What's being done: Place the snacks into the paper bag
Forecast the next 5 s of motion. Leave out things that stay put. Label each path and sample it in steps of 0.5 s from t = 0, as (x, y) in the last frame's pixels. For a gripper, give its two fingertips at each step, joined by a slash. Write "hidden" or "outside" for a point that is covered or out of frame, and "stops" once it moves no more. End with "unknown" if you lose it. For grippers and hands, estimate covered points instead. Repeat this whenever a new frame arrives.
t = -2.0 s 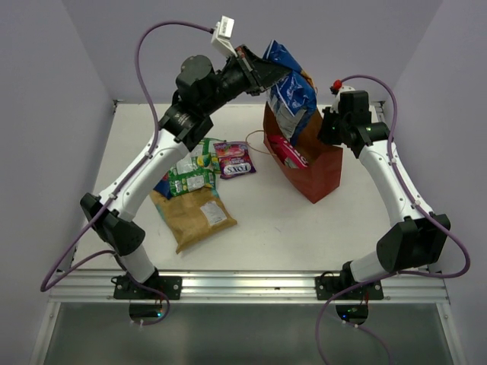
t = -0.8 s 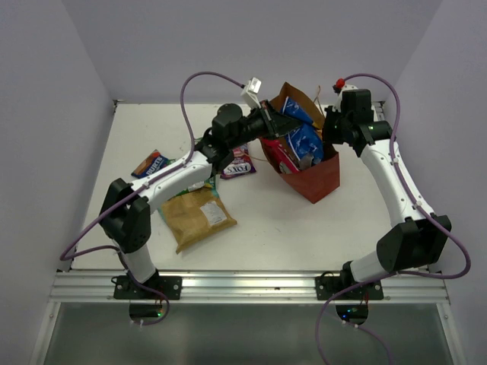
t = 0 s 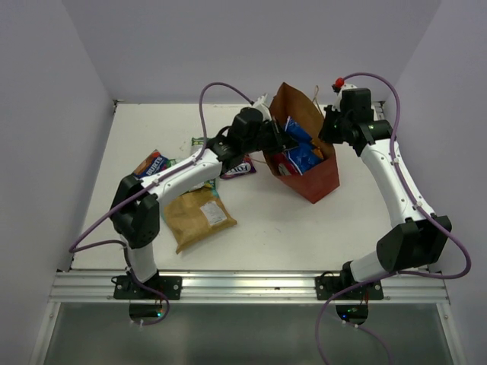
large tan chip bag: (193, 214) (193, 214) (193, 214) (193, 214) (193, 214) (193, 214) (193, 213) (197, 211) (203, 199) (204, 176) (222, 141)
purple Fox's candy packet: (234, 160) (234, 160) (234, 160) (234, 160) (234, 160) (234, 160) (234, 160) (235, 159) (241, 157) (249, 154) (249, 154)
small blue Burts chip packet: (157, 174) (157, 174) (157, 174) (157, 174) (157, 174) (157, 174) (157, 174) (159, 175) (164, 177) (169, 181) (169, 181)
robot's left gripper: (297, 145)/(297, 145) (306, 154)/(306, 154) (297, 157)/(309, 156) (267, 130)/(296, 132) (209, 157)/(239, 164) (203, 202)/(226, 217) (205, 213)/(223, 232) (209, 215)/(213, 221) (221, 197)/(226, 202) (210, 163)/(217, 166) (210, 128)/(217, 131)

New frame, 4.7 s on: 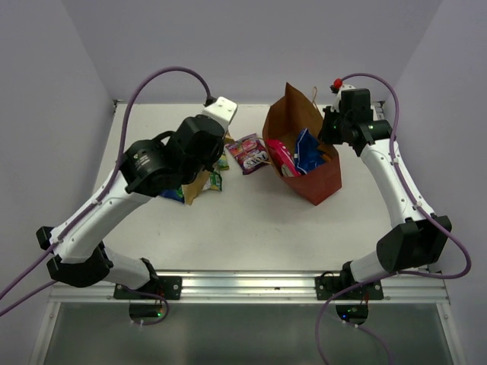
large tan chip bag: (202, 163) (239, 122) (270, 116) (274, 128) (278, 126) (280, 121) (279, 133) (281, 140) (286, 138) stops
robot's left gripper: (205, 145)/(211, 148) (233, 112)/(239, 117) (260, 109)/(266, 114) (266, 121)/(272, 123) (269, 118)/(275, 118) (272, 108)/(276, 107) (269, 127)/(274, 125) (273, 132)/(277, 129) (278, 131)/(282, 129) (287, 126)/(292, 122) (263, 111)/(288, 102)

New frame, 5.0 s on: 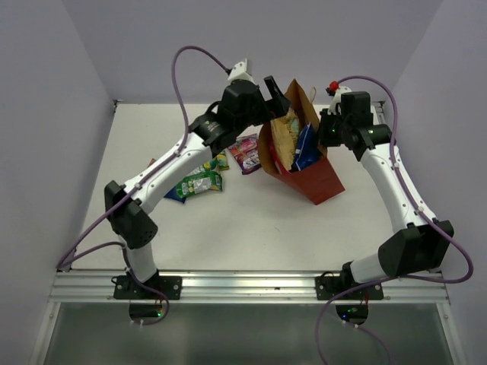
red-brown paper bag: (301, 146) (301, 146) (301, 146) (294, 149) (287, 155) (282, 159) (281, 160) (280, 161) (279, 162) (281, 165) (283, 166)
large blue chip bag: (307, 150) (307, 150) (306, 149) (306, 149) (304, 156) (299, 160) (299, 163) (298, 163) (298, 163) (302, 162) (303, 166)
large tan chip bag: (285, 138) (285, 138) (284, 138) (288, 134) (285, 140) (276, 147) (277, 151) (275, 152) (282, 150) (293, 147) (289, 150)
purple Fox's candy packet: (249, 154) (249, 154) (249, 154) (246, 154) (240, 154) stops
pink snack packet: (279, 156) (279, 156) (276, 154) (273, 150) (268, 155) (260, 159) (260, 160) (258, 160) (260, 161) stops
robot's left gripper: (263, 111)/(288, 102) (232, 143)/(260, 144) (248, 159)/(263, 160) (267, 132)/(267, 132) (264, 150)/(264, 150) (254, 153)/(254, 153) (253, 153)/(253, 153) (251, 153)/(251, 153) (248, 156)/(248, 156) (246, 157)/(246, 157) (245, 152)/(248, 152)
robot's right gripper: (315, 138)/(315, 138) (315, 138)/(315, 138) (315, 138)/(315, 138) (317, 142)/(317, 142) (319, 144)/(323, 145) (305, 115)/(321, 112) (266, 141)/(281, 137) (267, 149)/(275, 147) (285, 138)/(285, 138) (297, 135)/(297, 135) (297, 140)/(298, 139)

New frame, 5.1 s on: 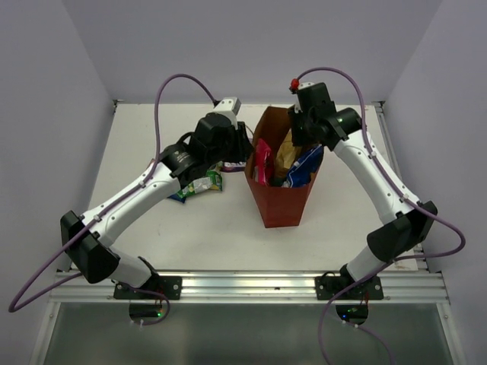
large tan chip bag: (288, 151) (279, 145) (281, 144) (283, 145) stops
green candy packet: (198, 176) (198, 176) (198, 176) (198, 176) (198, 176) (198, 176) (201, 176) (208, 173) (215, 169) (214, 165) (212, 162)
small blue Burts chip packet: (169, 181) (169, 181) (169, 181) (169, 181) (169, 181) (169, 181) (171, 181) (176, 182) (180, 182) stops
robot's left gripper: (244, 148)/(253, 148) (231, 129)/(259, 131) (212, 126)/(241, 127) (178, 147)/(207, 144) (174, 170)/(200, 166) (161, 183)/(182, 175) (175, 184)/(195, 178) (189, 182)/(203, 177) (202, 180)/(202, 180) (198, 169)/(198, 169) (193, 149)/(193, 149)
robot's right gripper: (294, 139)/(298, 139) (288, 131)/(305, 127) (280, 134)/(296, 131) (290, 146)/(307, 144) (293, 147)/(310, 145) (292, 149)/(309, 146) stops

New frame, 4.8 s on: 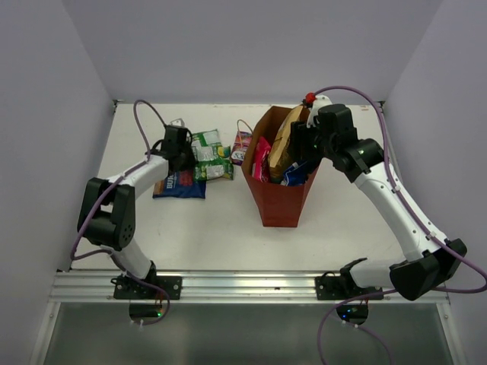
green candy packet: (213, 163) (210, 159) (209, 160) (210, 163) (215, 166) (204, 139) (221, 98) (254, 110) (265, 133) (265, 146) (265, 149)
robot's left gripper: (194, 163)/(194, 163) (192, 153)/(193, 153) (186, 159)/(197, 155) (197, 165)/(203, 162) (208, 171)/(210, 170) (198, 141)/(199, 141) (209, 99)/(210, 99) (250, 117)/(251, 117) (257, 135)/(257, 135) (264, 136)/(268, 138) (268, 140)/(268, 140)
robot's right gripper: (289, 149)/(305, 146) (289, 150)/(306, 147) (289, 150)/(306, 147) (289, 150)/(306, 147) (289, 150)/(306, 147) (289, 150)/(306, 147) (288, 148)/(305, 145) (293, 147)/(311, 144) (297, 150)/(315, 148) stops

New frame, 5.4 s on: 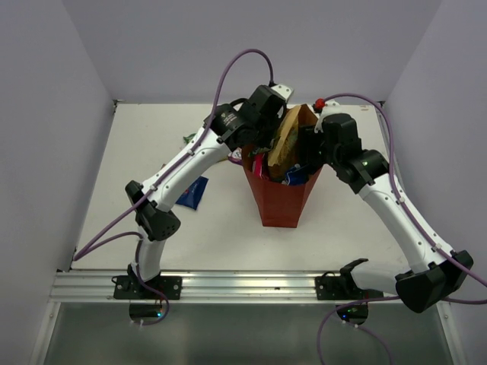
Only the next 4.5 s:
small blue Burts chip packet: (178, 186) (178, 186) (178, 186) (178, 186) (178, 186) (178, 186) (174, 186) (171, 188) (191, 144) (212, 98)
robot's left gripper: (265, 138)/(266, 138) (258, 132)/(279, 142) (232, 132)/(255, 138) (181, 152)/(206, 152) (185, 183)/(206, 186) (187, 187)/(205, 193) (189, 189)/(196, 192) (191, 192)/(191, 192) (200, 143)/(200, 143) (208, 94)/(208, 94)

